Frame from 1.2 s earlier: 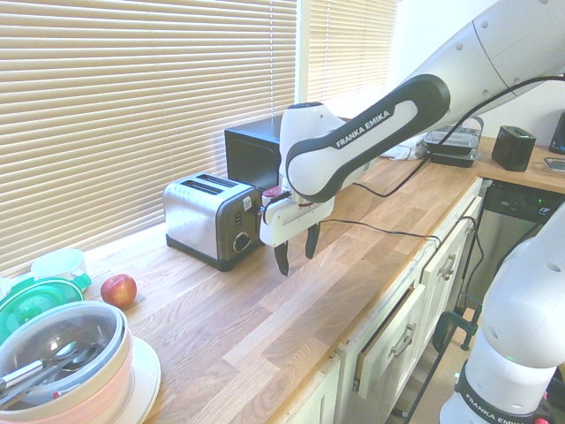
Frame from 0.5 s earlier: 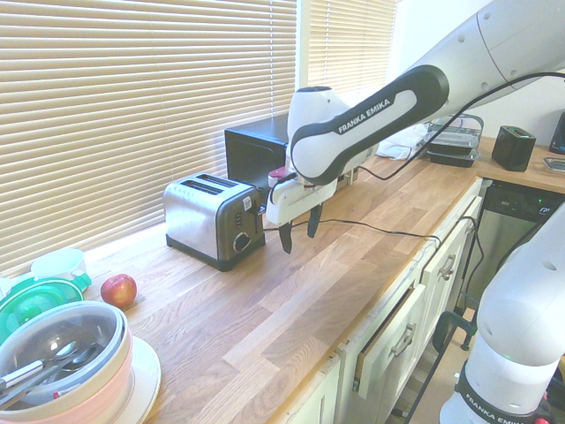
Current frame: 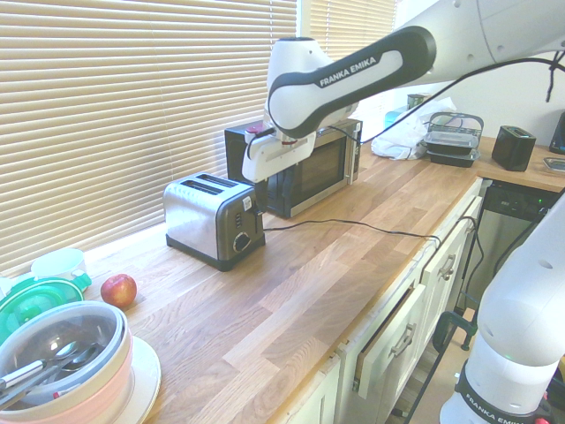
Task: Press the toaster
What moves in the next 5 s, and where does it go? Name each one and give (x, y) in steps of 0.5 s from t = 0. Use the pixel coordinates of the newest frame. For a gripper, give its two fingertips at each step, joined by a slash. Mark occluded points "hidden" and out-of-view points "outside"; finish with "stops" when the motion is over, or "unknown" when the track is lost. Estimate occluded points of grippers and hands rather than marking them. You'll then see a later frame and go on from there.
black toaster lever: (260, 210) (260, 210) (260, 210) (260, 210) (260, 210) (260, 210) (260, 210) (260, 211) (260, 218) (260, 228) (260, 229)
robot gripper: (263, 211)/(287, 198) (249, 204)/(271, 193) (247, 202)/(266, 192) (244, 199)/(262, 190) (249, 202)/(261, 196) (255, 204)/(261, 201) (257, 207)/(260, 205) (255, 213)/(259, 211) (256, 218)/(259, 217) (255, 229)/(259, 228) (259, 226)/(263, 224)

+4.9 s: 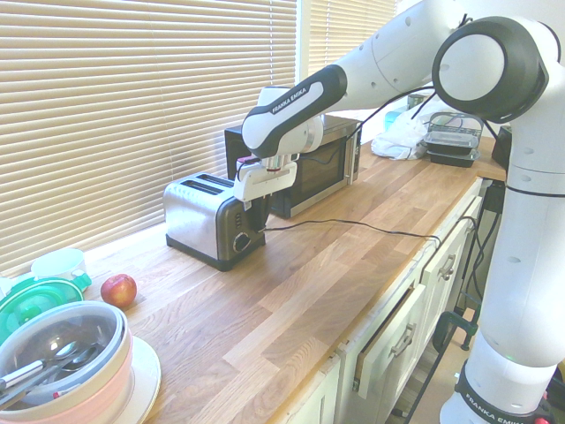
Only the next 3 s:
robot gripper: (257, 231)/(260, 229) (265, 212)/(269, 211) (282, 218)/(285, 216) (297, 239)/(301, 237) (301, 244)/(306, 241) (305, 248)/(311, 244) (308, 252)/(315, 246)

